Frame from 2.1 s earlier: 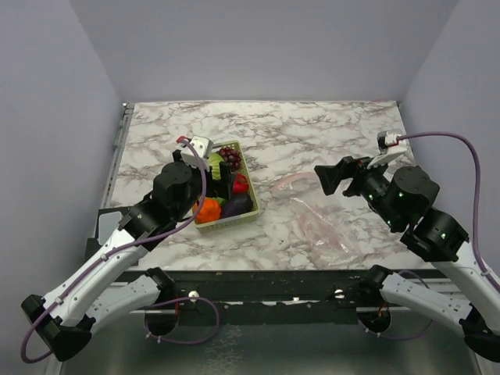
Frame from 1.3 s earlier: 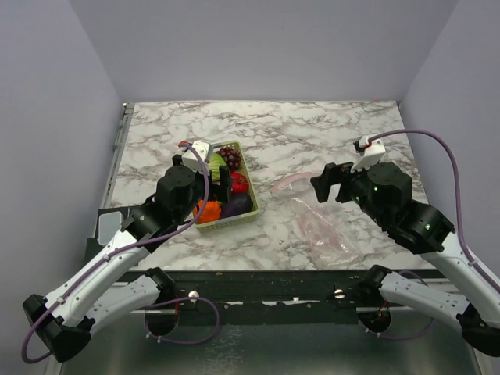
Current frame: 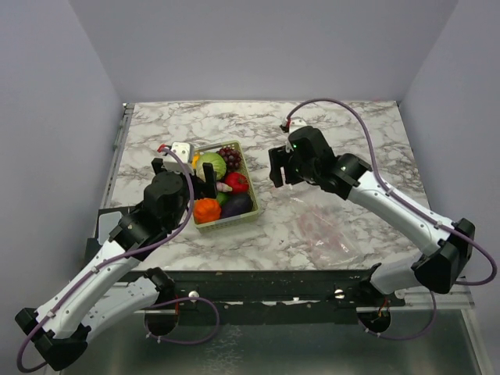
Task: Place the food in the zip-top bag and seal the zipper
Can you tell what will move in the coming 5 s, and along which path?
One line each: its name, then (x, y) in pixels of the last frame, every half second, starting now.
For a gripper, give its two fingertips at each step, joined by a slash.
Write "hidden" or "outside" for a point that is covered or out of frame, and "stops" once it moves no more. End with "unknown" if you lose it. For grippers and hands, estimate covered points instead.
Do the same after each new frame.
green basket of toy produce: (222, 186) (222, 186) (222, 186) (222, 186) (223, 185) (230, 175) (243, 157) (259, 147) (265, 145) stops
green cabbage: (211, 166) (211, 166) (211, 166) (211, 166) (212, 165) (220, 156) (236, 137) (252, 127) (259, 126) stops
robot's right gripper: (271, 176)/(291, 169) (254, 168)/(269, 164) (244, 169)/(256, 165) (243, 173)/(251, 171) (248, 168)/(248, 168) (256, 156)/(256, 156) (270, 138)/(270, 138) (287, 137)/(287, 137) (291, 137)/(298, 137) (292, 127)/(310, 128) (298, 152)/(322, 153)

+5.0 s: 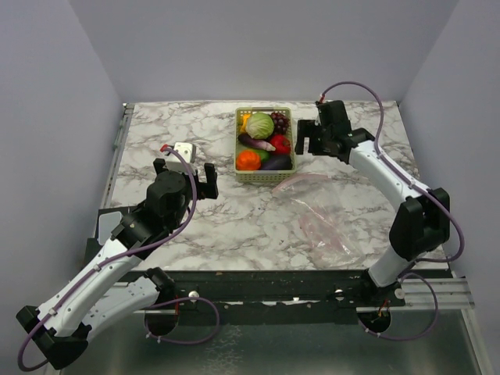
clear zip-top bag: (319, 219) (319, 219) (319, 219) (318, 220) (317, 220) (316, 221) (308, 225) (301, 228) (293, 231) (285, 231) (281, 232)
robot's left gripper: (184, 169)/(216, 173) (186, 169)/(217, 174) (186, 169)/(217, 174) (186, 169)/(217, 174) (187, 169)/(218, 174) (188, 170)/(219, 174) (189, 170)/(220, 175) (201, 171)/(231, 176) (214, 183)/(242, 188) (223, 198)/(248, 203) (228, 213)/(247, 217)
robot's right gripper: (297, 149)/(321, 150) (303, 182)/(328, 181) (294, 199)/(320, 194) (295, 207)/(320, 201) (306, 206)/(314, 204) (310, 201)/(310, 201) (307, 205)/(307, 205) (296, 213)/(296, 213) (286, 217)/(286, 217) (283, 223)/(283, 223) (280, 222)/(280, 222)

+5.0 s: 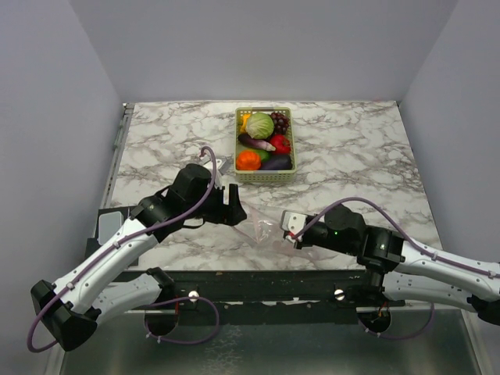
clear zip-top bag: (281, 232) (278, 231) (274, 230) (266, 222) (252, 199) (239, 192) (234, 191) (232, 189) (230, 186) stops
robot's left gripper: (227, 212)/(247, 216) (231, 223)/(245, 226) (238, 227)/(238, 227) (232, 217)/(232, 217) (226, 191)/(226, 191) (216, 178)/(216, 178) (211, 177)/(211, 177) (211, 176)/(211, 176) (210, 174)/(210, 174) (206, 173)/(214, 176) (209, 174)/(218, 177)
robot's right gripper: (280, 222)/(280, 222) (280, 222)/(280, 222) (280, 221)/(281, 221) (279, 223)/(283, 211) (268, 205)/(278, 190) (263, 203)/(279, 184) (241, 182)/(261, 169) (224, 177)/(242, 167) (234, 172)/(235, 171) (238, 168)/(238, 168) (239, 166)/(239, 166)

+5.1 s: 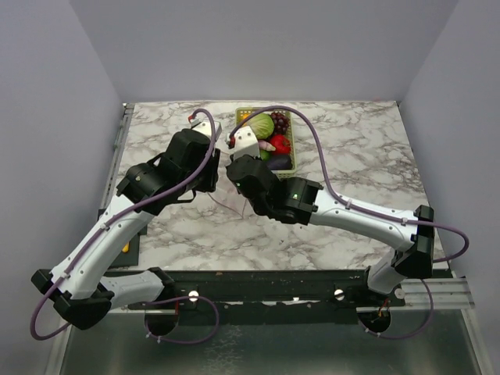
clear zip-top bag: (230, 185) (229, 188) (228, 194) (225, 193) (220, 191) (215, 188) (210, 177) (204, 177) (193, 179) (187, 180) (186, 182)
robot's left gripper: (209, 175)/(217, 177) (209, 180)/(209, 180) (198, 174)/(198, 174) (193, 166)/(193, 166) (191, 163)/(191, 163) (192, 164)/(192, 164) (190, 144)/(190, 144) (195, 160)/(195, 160) (194, 163)/(194, 163) (192, 169)/(192, 169) (199, 170)/(199, 170)
robot's right gripper: (240, 166)/(240, 166) (244, 166)/(244, 166) (263, 168)/(263, 168) (261, 176)/(261, 176) (252, 178)/(252, 178) (240, 180)/(240, 180) (230, 165)/(230, 165) (229, 173)/(230, 173) (237, 173)/(246, 172) (254, 161)/(264, 159) (279, 149)/(289, 148)

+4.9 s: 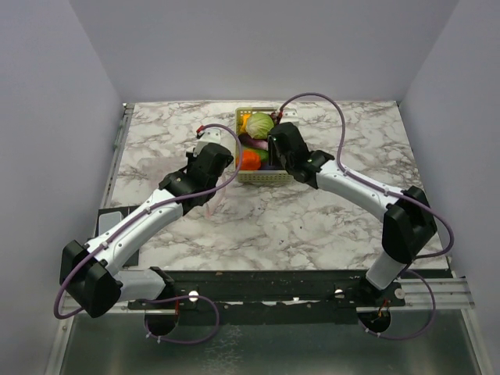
green basket of toy produce: (265, 145) (265, 145) (265, 145) (266, 147) (276, 162) (289, 180) stops
green cabbage: (259, 126) (259, 126) (259, 126) (260, 127) (269, 142) (283, 160) stops
robot's right gripper: (271, 153)/(281, 152) (289, 149)/(299, 149) (292, 152)/(298, 152) (296, 155)/(297, 155) (309, 170)/(309, 170) (324, 190)/(324, 190) (322, 191)/(329, 191) (294, 168)/(303, 167) (264, 176)/(274, 174) (257, 182)/(268, 180) (257, 182)/(263, 181)

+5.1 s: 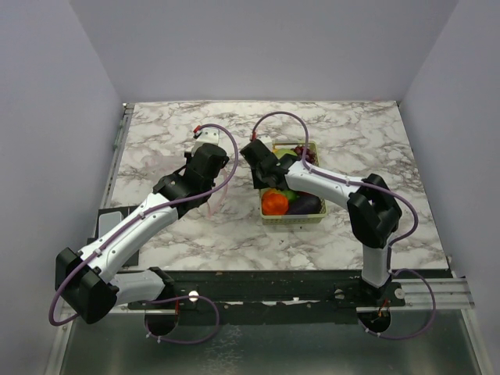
green basket of toy produce: (291, 183) (294, 177) (307, 184) stops
clear zip-top bag: (186, 182) (186, 182) (186, 182) (190, 183) (194, 184) (199, 185) (205, 185) stops
green cabbage: (285, 163) (284, 159) (301, 164) (302, 166) (303, 167) (303, 168) (303, 168) (303, 168) (303, 168) (299, 168) (288, 173)
robot's left gripper: (200, 169)/(200, 169) (200, 169)/(200, 169) (201, 170)/(201, 170) (204, 171)/(204, 171) (209, 174)/(209, 174) (225, 173)/(225, 173) (237, 172)/(237, 172) (233, 180)/(233, 180) stops
robot's right gripper: (258, 182)/(263, 181) (264, 181)/(264, 181) (278, 185)/(278, 185) (279, 183)/(285, 183) (283, 172)/(303, 171) (296, 168)/(324, 162) (297, 164)/(323, 157) (292, 167)/(317, 160) (299, 165)/(312, 162) (303, 155)/(317, 153) (285, 173)/(296, 169)

